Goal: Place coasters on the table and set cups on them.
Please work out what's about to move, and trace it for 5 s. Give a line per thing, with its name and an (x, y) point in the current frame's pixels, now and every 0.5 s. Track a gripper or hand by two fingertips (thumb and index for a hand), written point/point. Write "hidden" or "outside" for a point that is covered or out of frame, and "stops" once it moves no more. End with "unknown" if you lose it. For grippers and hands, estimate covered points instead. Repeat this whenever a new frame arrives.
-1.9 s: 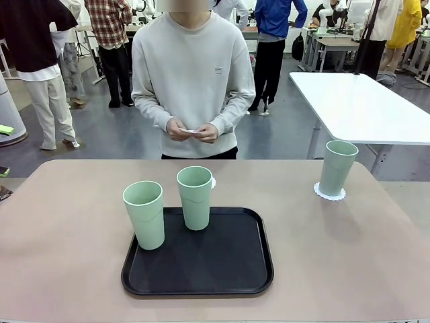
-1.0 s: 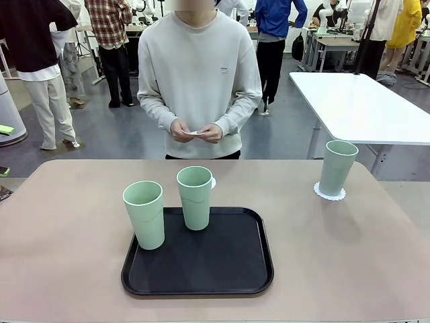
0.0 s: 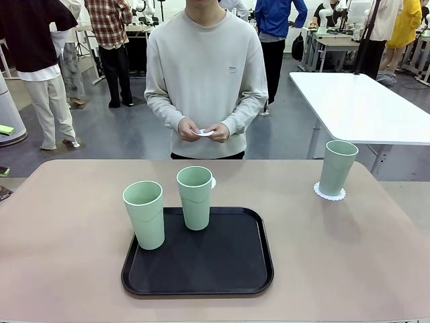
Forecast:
robot's right gripper: outside outside (408, 88)/(410, 76) (314, 123)/(314, 132) (288, 151)/(288, 167) (287, 150)/(288, 165) (252, 156)/(260, 177) (241, 161)/(248, 184) (237, 180)/(242, 203) (229, 193)/(231, 214) (215, 191)/(216, 211)

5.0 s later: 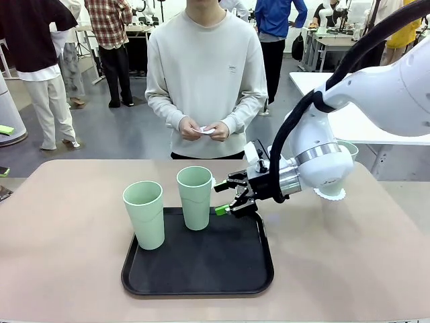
light green cup: (196, 198) (196, 198) (196, 198) (196, 198) (193, 196) (191, 197) (191, 200) (192, 184) (193, 156) (196, 132) (199, 125)
robot's right gripper: (215, 191)/(216, 211) (210, 194)/(210, 214) (207, 195)/(207, 215) (201, 196)/(201, 216) (195, 197)/(196, 216) (192, 197)/(192, 216) (184, 210)/(184, 210) (186, 199)/(188, 215) (188, 142)/(188, 158) (193, 138)/(191, 153) (203, 122)/(201, 133)

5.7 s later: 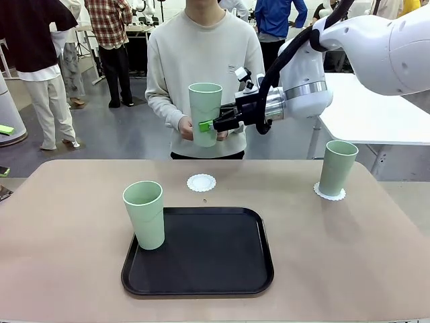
light green cup: (205, 114) (205, 130) (204, 144) (202, 151) (201, 157) (201, 159) stops
robot's right gripper: (202, 119)/(200, 127) (201, 135)/(200, 144) (198, 147)/(200, 158) (198, 158)/(199, 169) (197, 160)/(198, 171) (197, 162)/(197, 172) (197, 162)/(197, 172) (196, 162)/(196, 173) (197, 162)/(197, 173) (198, 161)/(198, 173) (202, 166)/(202, 176)

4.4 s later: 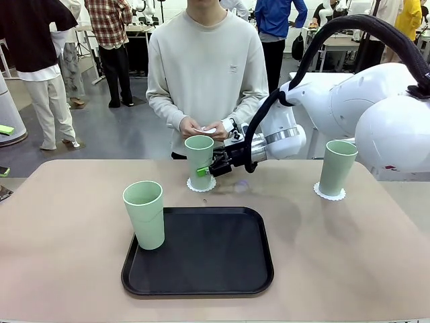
robot's right gripper: (197, 161)/(197, 173) (201, 165)/(201, 175) (206, 167)/(207, 177) (216, 160)/(216, 171) (244, 137)/(238, 150) (290, 124)/(270, 133) (284, 125)/(261, 132) (287, 125)/(265, 132) (287, 125)/(264, 132) (323, 140)/(298, 143) (362, 153)/(334, 154)

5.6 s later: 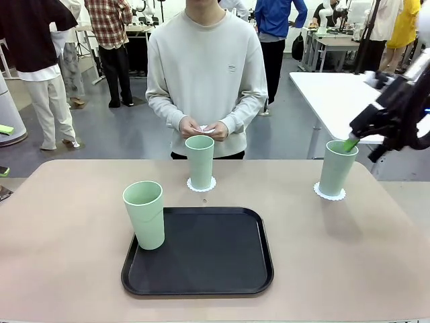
white paper coaster: (204, 131) (203, 130) (202, 130) (202, 130) (180, 134) (121, 159) (71, 194) stops
hand on the left: (201, 130)/(203, 134) (200, 130)/(202, 134) (199, 129)/(201, 134) (199, 129)/(201, 134) (175, 133)/(173, 136) (116, 154)/(107, 152) (84, 179)/(74, 175) (147, 146)/(140, 151) (165, 143)/(160, 150) (182, 141)/(181, 148) (195, 138)/(196, 146)
hand on the right: (204, 129)/(206, 134) (204, 130)/(205, 134) (204, 130)/(205, 135) (204, 130)/(205, 135) (201, 127)/(199, 133) (197, 120)/(190, 130) (197, 120)/(191, 130) (198, 128)/(196, 136) (197, 131)/(195, 139) (197, 135)/(193, 142) (198, 135)/(194, 143)
robot's left gripper: (12, 135)/(8, 171) (12, 135)/(8, 171) (12, 135)/(8, 171) (12, 135)/(8, 171) (12, 135)/(8, 171) (12, 135)/(8, 171) (12, 135)/(8, 171) (12, 135)/(8, 171) (12, 135)/(8, 171) (41, 144)/(27, 168) (71, 163)/(57, 158)
robot's right gripper: (371, 159)/(345, 150) (415, 163)/(398, 138) (417, 156)/(418, 130) (420, 171)/(428, 145) stops

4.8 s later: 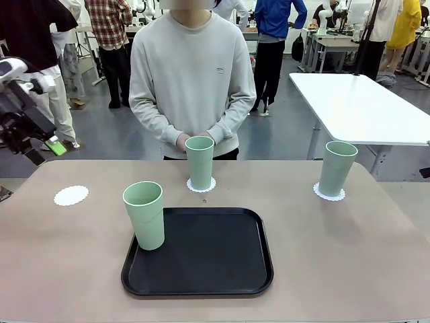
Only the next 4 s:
hand on the left: (193, 139)/(193, 147) (197, 139)/(200, 148) (200, 142)/(204, 151) stops
hand on the right: (196, 137)/(191, 144) (201, 137)/(197, 145) (204, 140)/(200, 150) stops
robot's left gripper: (62, 156)/(44, 163) (89, 180)/(79, 167) (92, 183)/(82, 170) (97, 182)/(90, 165) (105, 200)/(107, 181) (100, 210)/(112, 194) (99, 211)/(112, 194) (104, 212)/(118, 189) (111, 224)/(124, 201)

